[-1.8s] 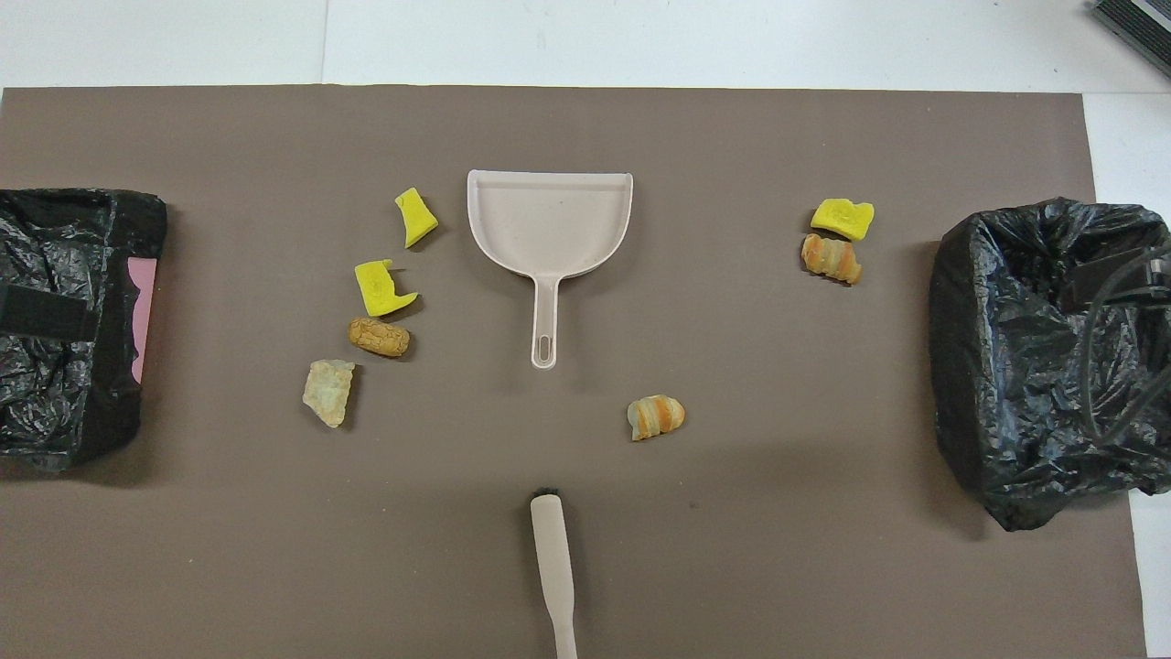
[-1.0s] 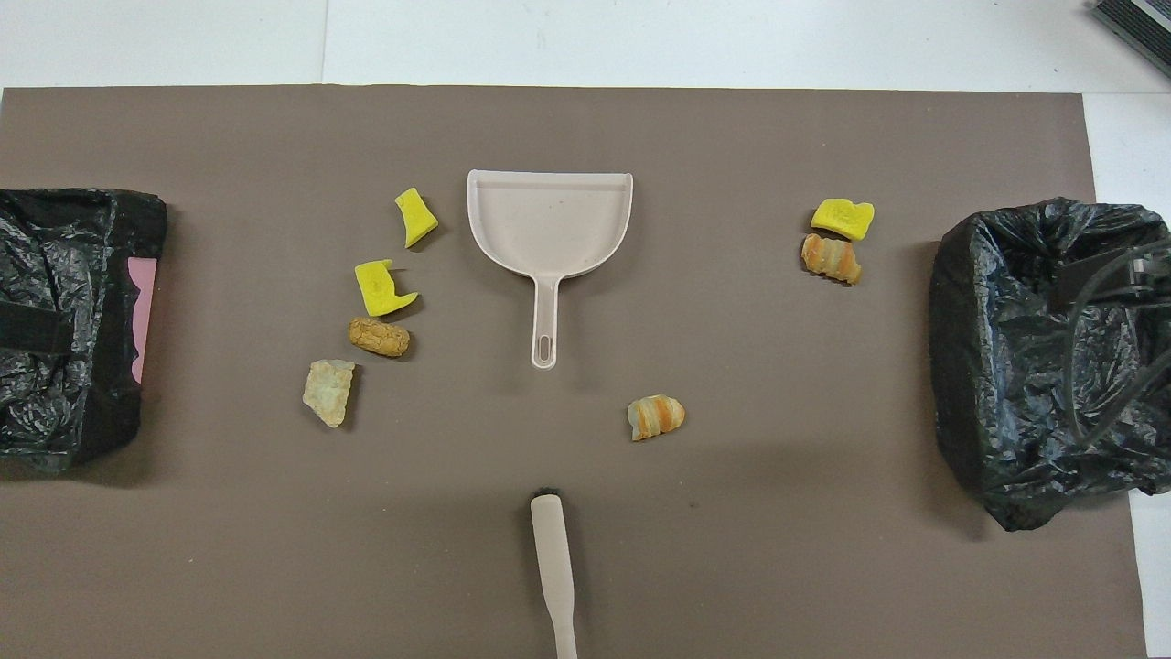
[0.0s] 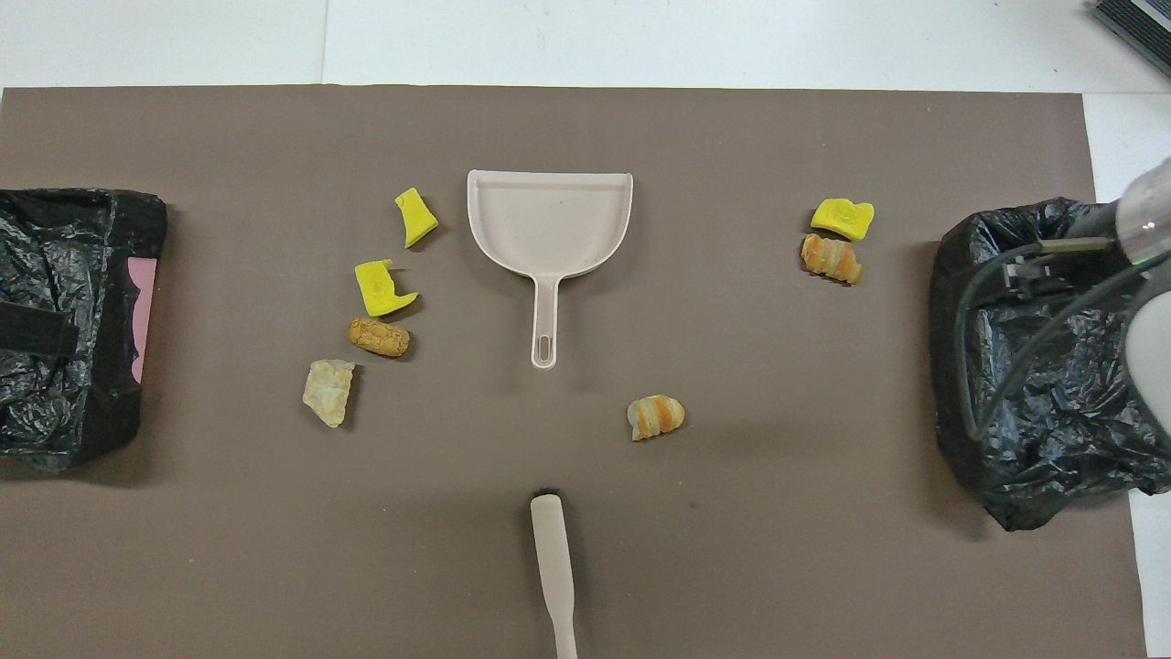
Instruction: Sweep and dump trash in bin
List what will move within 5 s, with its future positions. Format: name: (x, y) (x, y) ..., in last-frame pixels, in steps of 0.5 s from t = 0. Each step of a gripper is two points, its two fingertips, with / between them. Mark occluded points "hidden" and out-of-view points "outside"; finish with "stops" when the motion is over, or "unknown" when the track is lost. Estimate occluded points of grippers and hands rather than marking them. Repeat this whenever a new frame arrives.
beige dustpan: (549, 242) (549, 242) (549, 242) (549, 242) (549, 242) (556, 236) (595, 196) (640, 153) (657, 151) (652, 170) (623, 219)
beige hand brush: (554, 578) (554, 578) (554, 578) (554, 578) (554, 578) (554, 578) (554, 578) (554, 578) (557, 578) (530, 553) (439, 478)
robot's left gripper: (61, 339)/outside (56, 339)/outside (91, 354)/outside (312, 497)/(205, 482) (473, 578)/(383, 568) (539, 639)/(457, 633) outside outside outside outside (469, 555)/(448, 561)
robot's right gripper: (1043, 307)/(949, 309) (904, 298)/(819, 304) (724, 307)/(649, 305) (606, 311)/(536, 305) (572, 326)/(509, 320) (556, 321)/(534, 319) (585, 283)/(561, 280) (678, 244)/(655, 247) (722, 237)/(700, 246) (732, 245)/(712, 258) (714, 276)/(698, 294)

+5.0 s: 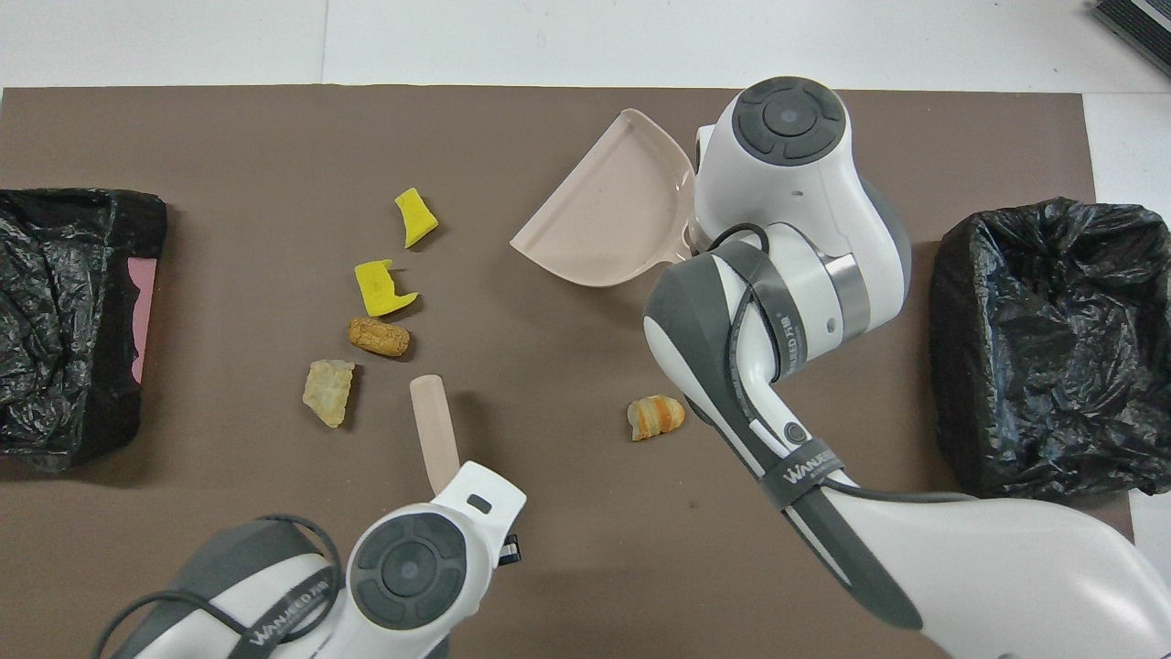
beige dustpan: (624, 216) (598, 282) (584, 325) (583, 334) (578, 337) (569, 341) (571, 340) (575, 340) (585, 345) stops
beige hand brush: (443, 480) (337, 446) (280, 431) (304, 421) (377, 388) (463, 398) (497, 396) (446, 350) (344, 280) (315, 255) (341, 281)
L-shaped yellow sponge piece: (382, 289) (382, 289) (382, 289) (385, 283) (396, 268) (408, 267) (408, 267) (408, 267) (408, 267) (408, 267) (419, 278)
brown bread nugget: (379, 337) (379, 337) (379, 337) (390, 329) (437, 307) (515, 307) (589, 341) (596, 342) (604, 346) hidden hidden
pale pastry piece: (329, 392) (329, 392) (329, 392) (347, 379) (418, 352) (504, 351) (554, 353) (562, 354) (574, 358) stops
robot's left gripper: (473, 560)/(452, 566) (348, 488)/(328, 497) (304, 498)/(282, 507) (327, 483)/(306, 489) (381, 446)/(362, 448) (473, 467)/(455, 466) (512, 468)/(493, 465) (438, 423)/(418, 421) (313, 350)/(293, 344) (281, 318)/(264, 311) (306, 349)/(290, 340)
robot's right gripper: (716, 273)/(700, 291) (691, 336)/(682, 357) (679, 344)/(673, 366) (685, 336)/(682, 359) (682, 335)/(679, 358) (666, 341)/(664, 364) (666, 342)/(663, 364) (670, 342)/(666, 364) (691, 342)/(689, 365) stops

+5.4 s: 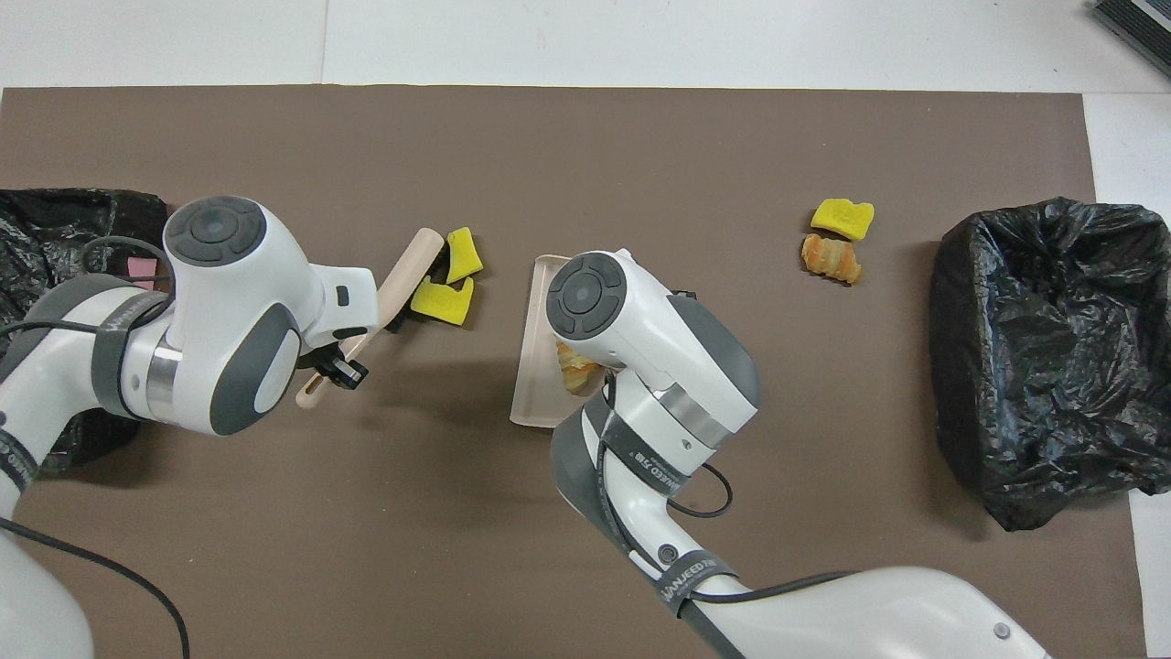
beige dustpan: (587, 346) (583, 346) (576, 339) (571, 324) (593, 279) (662, 253) (760, 248) (875, 256) (1011, 278) (1122, 296) (1162, 325)
beige hand brush: (375, 313) (445, 359) (490, 372) (483, 361) (461, 364) (475, 407) (521, 494) (552, 550) (561, 559) stops
small yellow sponge piece: (463, 254) (515, 298) (549, 284) (565, 268) (595, 224) (662, 198) (751, 192) (854, 197) (980, 217) (1098, 234) (1117, 264)
L-shaped yellow sponge piece: (443, 300) (506, 353) (532, 384) (526, 369) (544, 328) (619, 308) (719, 304) (837, 313) (975, 338) (1088, 358) (1099, 387)
brown bread nugget: hidden hidden (597, 342) (595, 326) (624, 280) (697, 252) (791, 243) (902, 245) (1034, 264) hidden (1129, 331)
pale pastry piece: (578, 361) (572, 358) (561, 350) (554, 333) (578, 290) (649, 268) (743, 262) (856, 268) (990, 291) (1103, 309) (1109, 338)
robot's left gripper: (342, 377)/(327, 367) (415, 422)/(399, 411) (486, 445)/(468, 439) (486, 427)/(466, 425) (469, 423)/(449, 425) (488, 461)/(467, 464) (538, 574)/(518, 576) (574, 644)/(554, 645) (582, 638)/(558, 640) (600, 537)/(528, 539) (550, 389)/(476, 389)
robot's right gripper: (692, 348)/(688, 371) (687, 351)/(683, 373) (673, 354)/(668, 376) (666, 341)/(660, 362) (692, 301)/(685, 323) (778, 263)/(774, 287) (878, 250)/(877, 274) (979, 246)/(981, 270) (1146, 255)/(1150, 281) outside outside

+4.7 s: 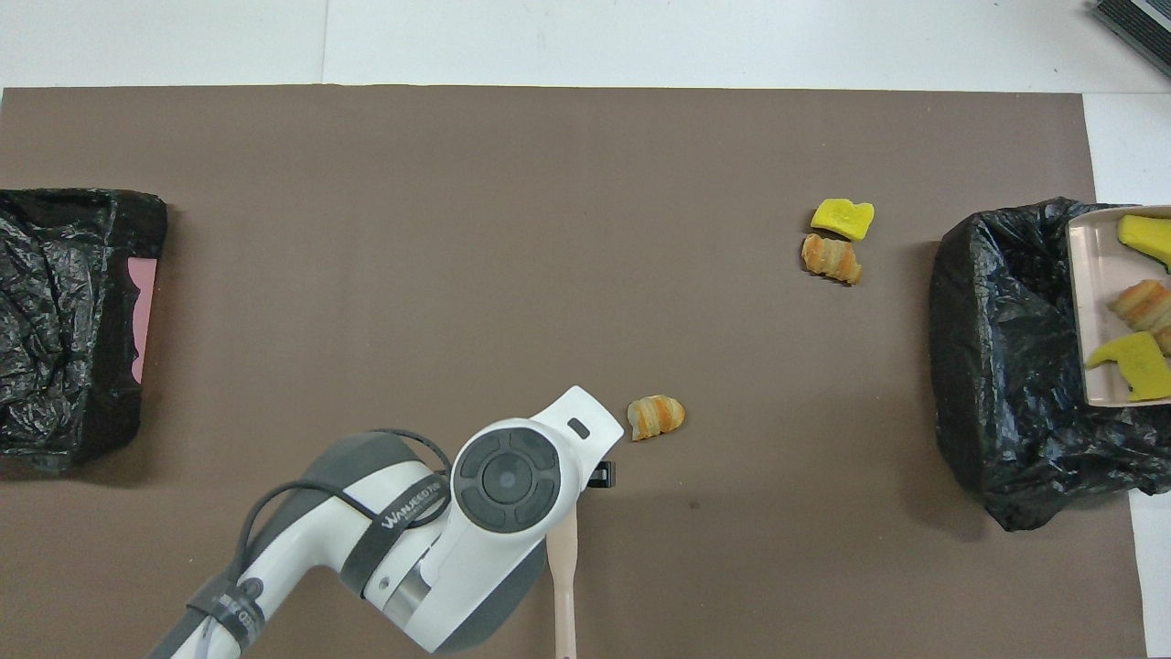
beige dustpan: (1164, 302) (1160, 345) (1152, 351) (1108, 329) (1006, 296) (843, 260) (713, 242) (610, 240) (573, 246) (553, 249) (553, 249)
small yellow sponge piece: (1149, 238) (1089, 286) (1069, 295) hidden hidden hidden (1080, 291) stops
L-shaped yellow sponge piece: (1133, 362) (1071, 409) (1080, 417) (1080, 417) hidden hidden (1080, 417) stops
brown bread nugget: hidden (1127, 332) (1098, 342) hidden hidden hidden (1107, 341) stops
pale pastry piece: (1149, 313) (1075, 359) (1061, 366) hidden hidden hidden (1061, 366) stops
robot's left gripper: (584, 467)/(512, 468) (487, 335)/(410, 331) (262, 308)/(167, 287) (35, 313)/outside (24, 279)/outside (30, 303)/outside (37, 314)/outside (36, 322)/outside (29, 325)/outside (34, 324)/outside (185, 300)/(77, 279)
robot's right gripper: outside outside outside outside outside (963, 314)/(950, 337) (785, 330)/(765, 343) (631, 336)/(609, 338) (559, 340)/(524, 339) (583, 392)/(512, 394) (591, 521)/(519, 529)

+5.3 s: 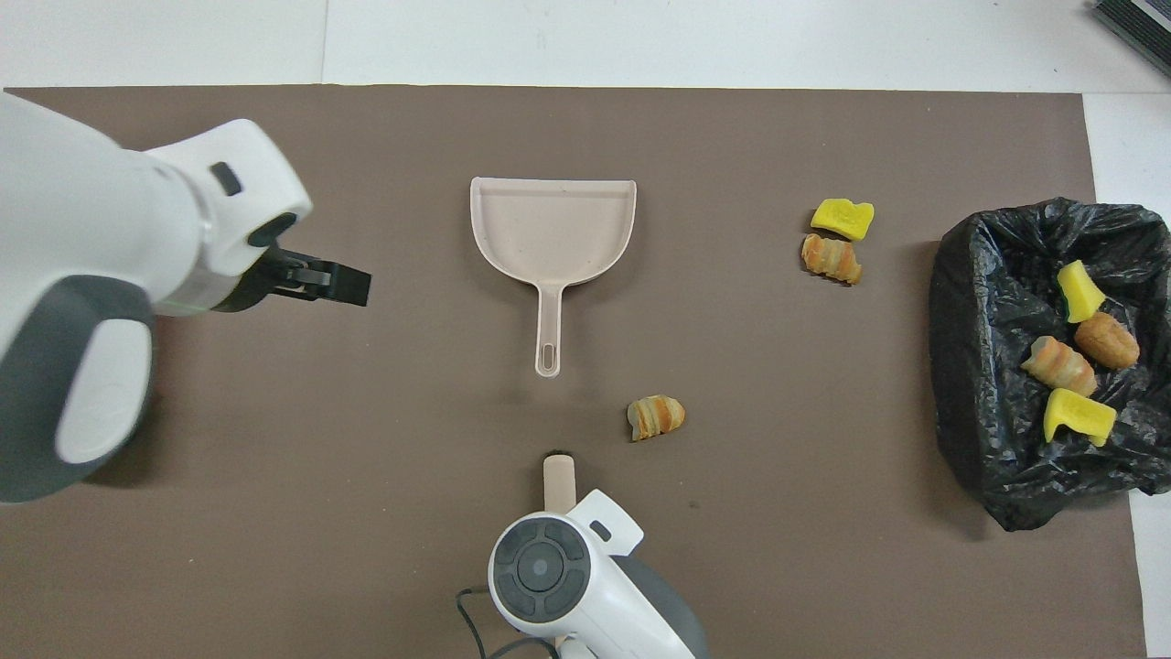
beige dustpan: (553, 249) (553, 249) (553, 249) (553, 249) (552, 248) (546, 240) (536, 232) (527, 242) (530, 265) (531, 287) (519, 313)
beige hand brush: (562, 556) (562, 556) (568, 554) (597, 537) (674, 482) (773, 394) (850, 307) (862, 265) (833, 272) (797, 284) (715, 322)
striped croissant piece: (655, 417) (655, 417) (655, 417) (655, 417) (670, 406) (682, 397) (682, 397) (682, 397) (682, 397) (682, 397) hidden
heart-shaped yellow sponge piece: (842, 218) (842, 218) (842, 218) (842, 218) (842, 218) (842, 218) (841, 218) (833, 218) (797, 221) (755, 229) (670, 268)
orange croissant piece: (831, 258) (831, 258) (831, 258) (831, 258) (831, 258) (831, 258) (831, 258) (826, 260) (800, 271) (766, 285) (683, 319)
robot's left gripper: (351, 289)/(258, 272) (515, 302)/(438, 293) (566, 312)/(496, 306) (575, 325)/(511, 319) (561, 328)/(519, 324) (545, 313)/(523, 310) (516, 307)/(494, 300) (481, 316)/(461, 304) (465, 327)/(449, 310) (450, 330)/(441, 310) (428, 343)/(423, 321)
robot's right gripper: (602, 586)/(534, 589) (595, 621)/(543, 618) (584, 623)/(553, 620) (583, 611)/(563, 608) (675, 553)/(654, 550) (793, 457)/(771, 457) (878, 364)/(856, 366) (922, 294)/(902, 301) (907, 292)/(887, 298) (826, 318)/(808, 323) (742, 362)/(725, 367)

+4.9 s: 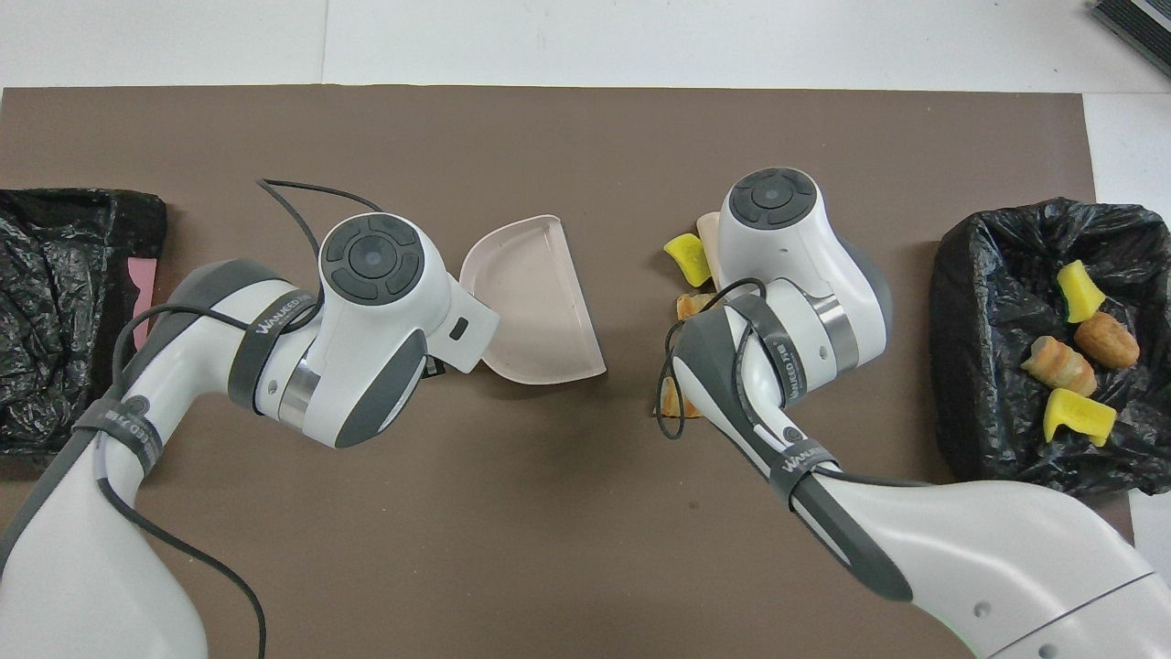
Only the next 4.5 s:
beige dustpan: (521, 306) (518, 334) (520, 350) (529, 364) (544, 384) (544, 397) (540, 401) (521, 394) (438, 362) (297, 336)
beige hand brush: (732, 313) (638, 357) (623, 375) (687, 391) (763, 438) (723, 463) (619, 454) (632, 452) (625, 483) (576, 524)
striped croissant piece: (682, 397) hidden hidden hidden (682, 397) (659, 396) (566, 392) (538, 384) (460, 353) (322, 328)
heart-shaped yellow sponge piece: (688, 258) (575, 292) (521, 305) (523, 316) (536, 336) (533, 349) (531, 353) (512, 345) (433, 311) (292, 283)
orange croissant piece: (701, 311) (580, 363) (521, 387) (523, 395) (537, 415) (539, 429) (534, 432) (514, 425) (431, 396) (294, 374)
robot's left gripper: (430, 338)/(424, 316) (427, 365)/(423, 343) (426, 375)/(423, 352) (433, 387)/(431, 365) (449, 412)/(446, 389) (448, 427)/(444, 404) (444, 431)/(440, 409) (423, 419)/(420, 396) (350, 386)/(348, 363) (169, 364)/(166, 338)
robot's right gripper: (759, 352)/(742, 357) (663, 396)/(645, 400) (607, 444)/(589, 449) (723, 428)/(703, 429) (784, 492)/(764, 491) (743, 519)/(723, 519) (642, 509)/(624, 513) (657, 504)/(638, 509) (661, 533)/(641, 536) (579, 595)/(559, 597)

